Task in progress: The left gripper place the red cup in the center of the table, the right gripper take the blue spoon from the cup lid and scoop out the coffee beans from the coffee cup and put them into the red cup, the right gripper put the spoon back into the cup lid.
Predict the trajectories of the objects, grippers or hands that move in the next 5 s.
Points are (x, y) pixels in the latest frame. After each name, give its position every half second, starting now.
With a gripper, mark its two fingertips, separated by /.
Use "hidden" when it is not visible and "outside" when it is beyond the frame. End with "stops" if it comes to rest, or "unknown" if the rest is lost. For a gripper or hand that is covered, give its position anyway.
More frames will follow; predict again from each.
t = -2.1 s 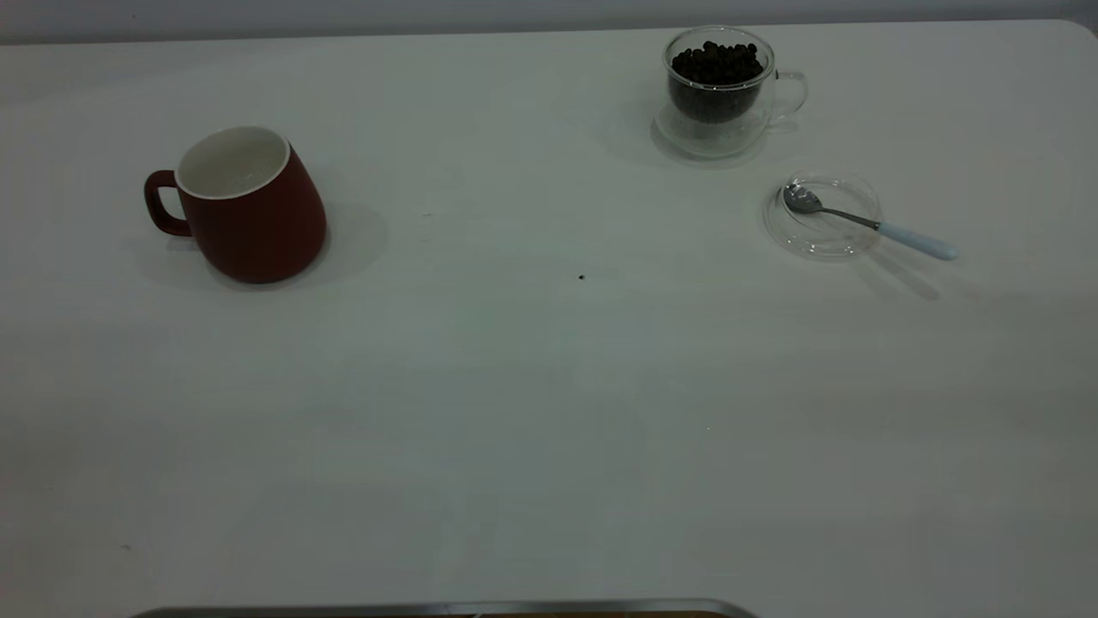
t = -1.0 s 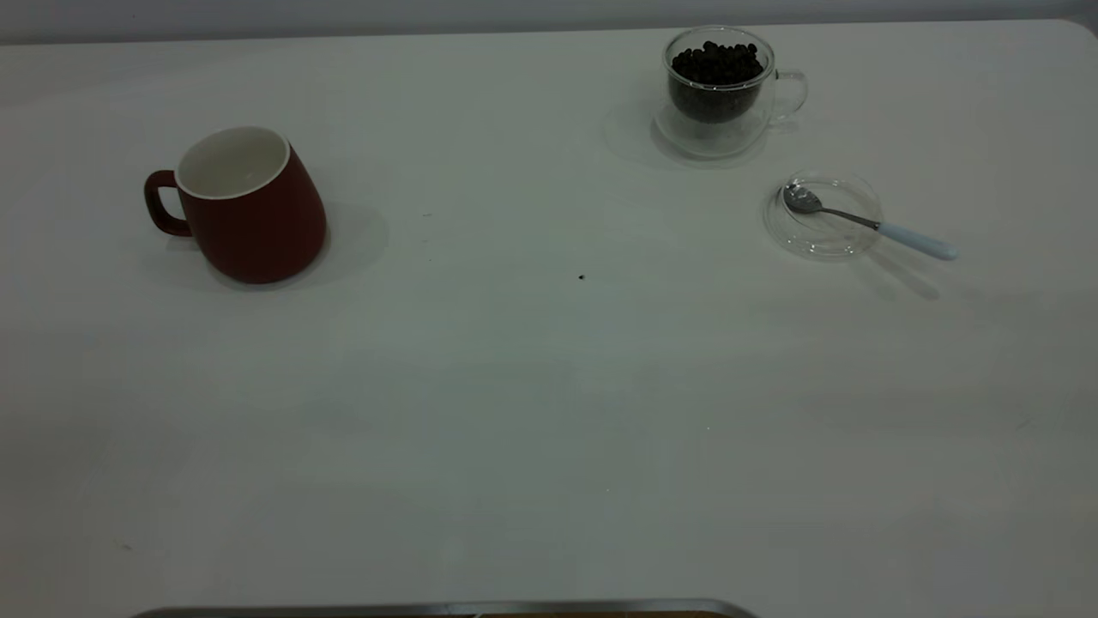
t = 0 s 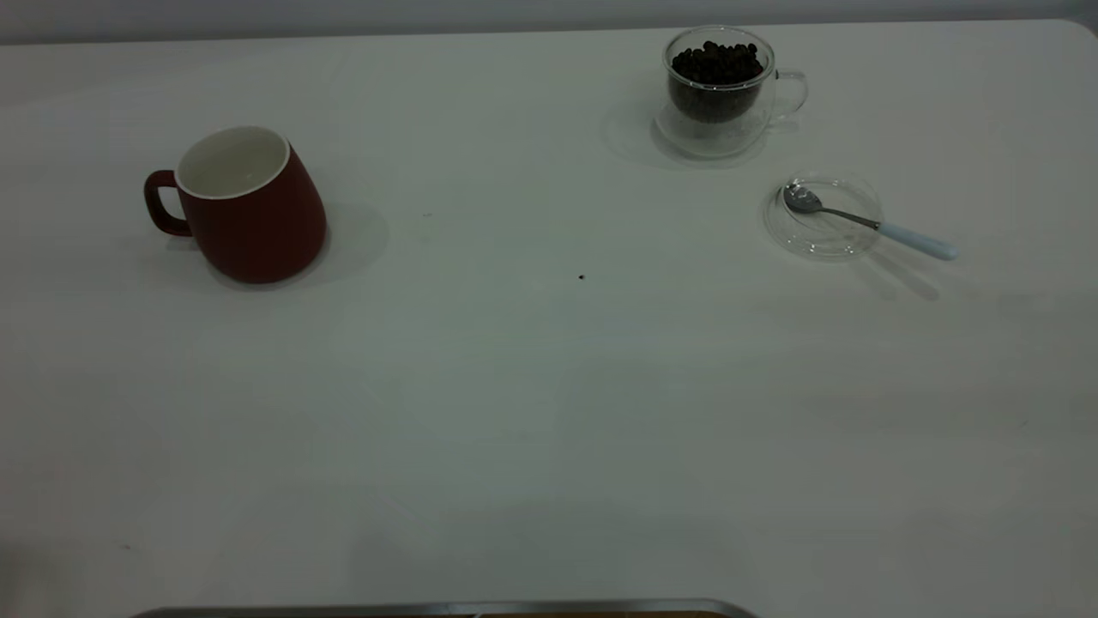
red cup: (245, 204) (245, 204) (245, 204) (245, 204) (244, 204) (252, 204) (316, 193) (468, 162) (476, 198) stops
robot's left gripper: outside outside (3, 95)/(90, 100) (215, 146)/(275, 160) (271, 204)/(323, 221) (293, 210)/(305, 214) (351, 216)/(358, 220) (516, 178)/(523, 182) (515, 214)/(521, 217) (516, 220)/(524, 224) (511, 175)/(545, 192)

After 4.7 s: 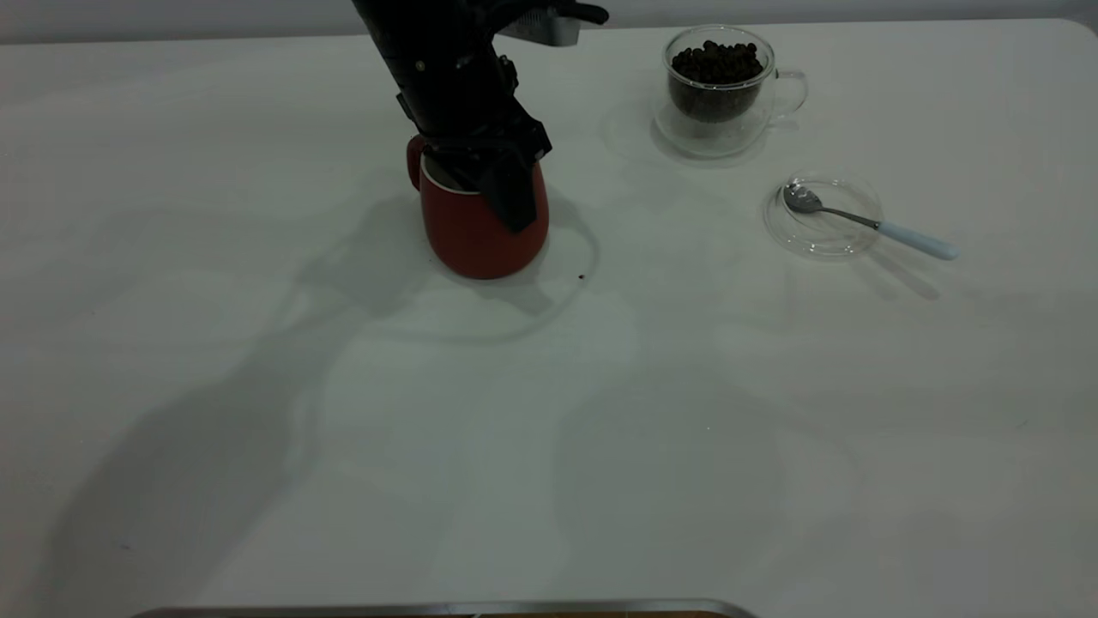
robot's left gripper: (511, 216)/(530, 225) (504, 128)/(542, 144) outside outside outside outside outside outside outside stops

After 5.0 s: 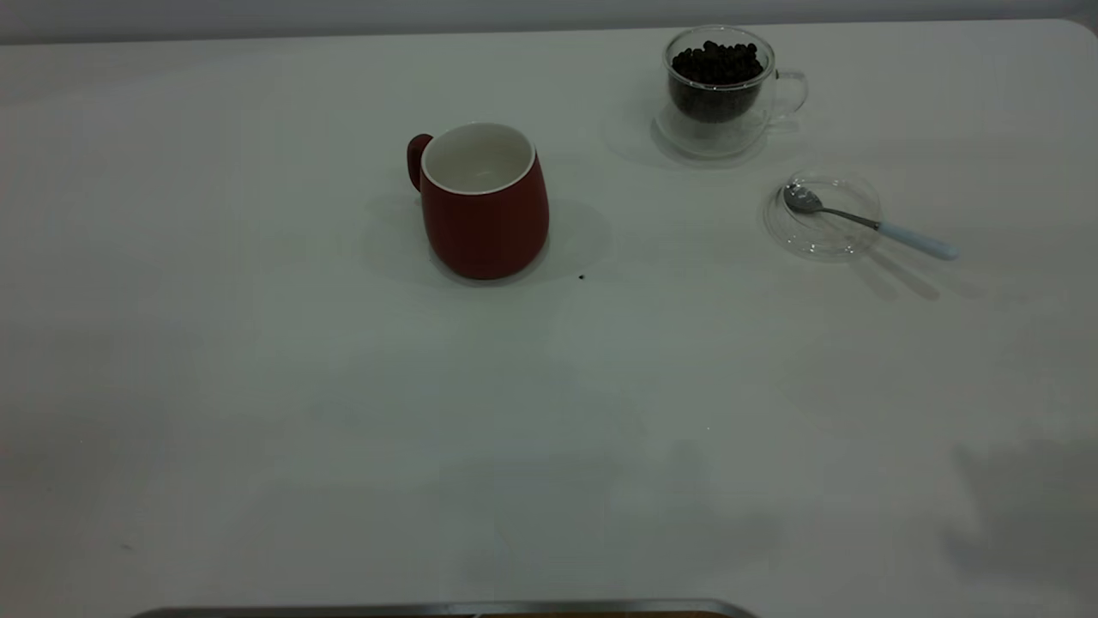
robot's right gripper: outside (994, 114)/(1065, 142) (913, 183)/(956, 232) (919, 222)/(948, 277) (920, 231)/(943, 286) (907, 222)/(926, 275) (890, 220)/(909, 271) (887, 221)/(904, 271) (887, 229)/(902, 272) (890, 240)/(898, 263) (890, 242)/(898, 265)

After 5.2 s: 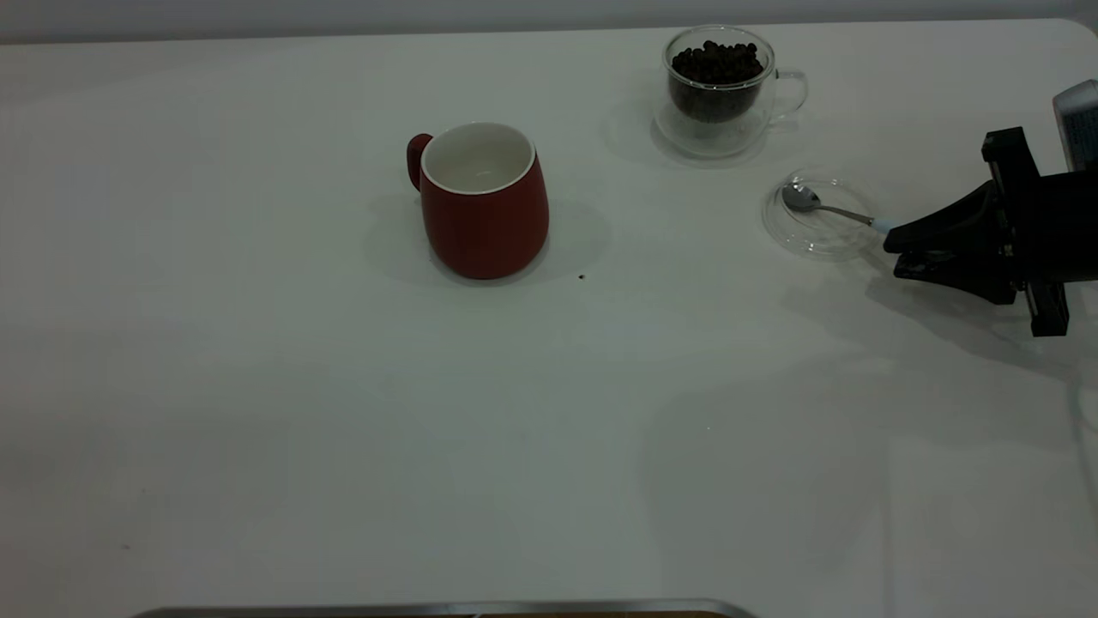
blue-handled spoon: (866, 220) (871, 213) (865, 201) (874, 136) (836, 72) (809, 42) (827, 30) (817, 42) (807, 50) (784, 62) (776, 74)
robot's right gripper: (889, 243)/(897, 265) (888, 242)/(891, 252) (888, 230)/(892, 240) (908, 210)/(912, 221) (875, 92)/(881, 102) (835, 60)/(844, 67) (853, 37)/(862, 44) (852, 55)/(861, 60) (840, 60)/(849, 66) (810, 72)/(819, 79) (799, 90)/(806, 98)

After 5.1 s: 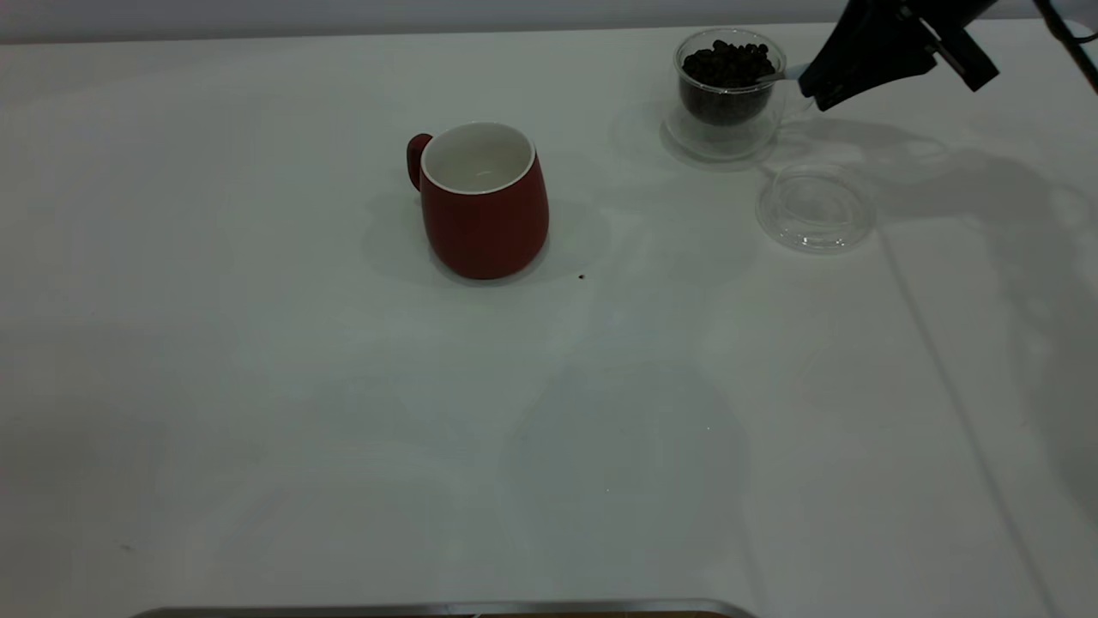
blue-handled spoon: (776, 76) (776, 76) (776, 77) (777, 75) (781, 71) (785, 66) (790, 62) (794, 58) (798, 49) (801, 40) (804, 30)
robot's right gripper: (806, 89)/(814, 96) (821, 71)/(828, 79) (810, 82)/(816, 91) (802, 84)/(808, 93) (820, 79)/(825, 88) (815, 82)/(819, 92) (824, 78)/(828, 88) (823, 73)/(827, 83) (824, 71)/(828, 81) (827, 58)/(832, 68) (831, 47)/(835, 57)

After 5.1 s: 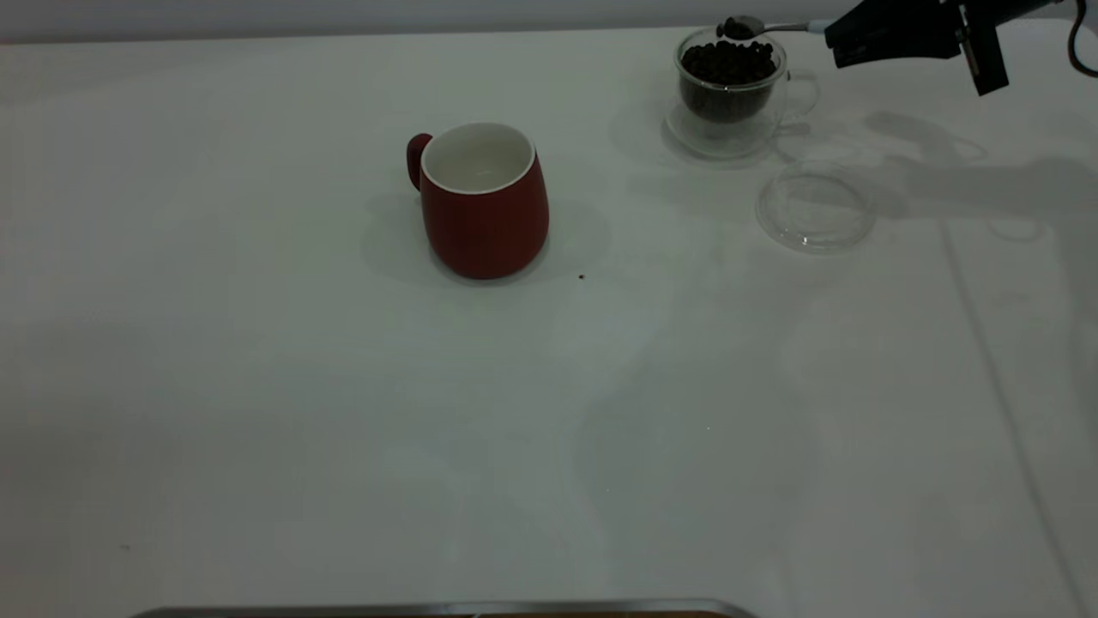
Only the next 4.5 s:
blue-handled spoon: (805, 27) hidden hidden hidden (669, 5) (580, 27) (541, 55) (541, 107) (547, 154) (553, 166)
robot's right gripper: (832, 42)/(837, 52) (795, 9)/(799, 20) outside/(745, 8) outside/(732, 6) (716, 1)/(722, 13) (617, 61)/(623, 74) (592, 66)/(598, 78) (591, 117)/(598, 128) (596, 187)/(604, 196) (581, 205)/(589, 211)

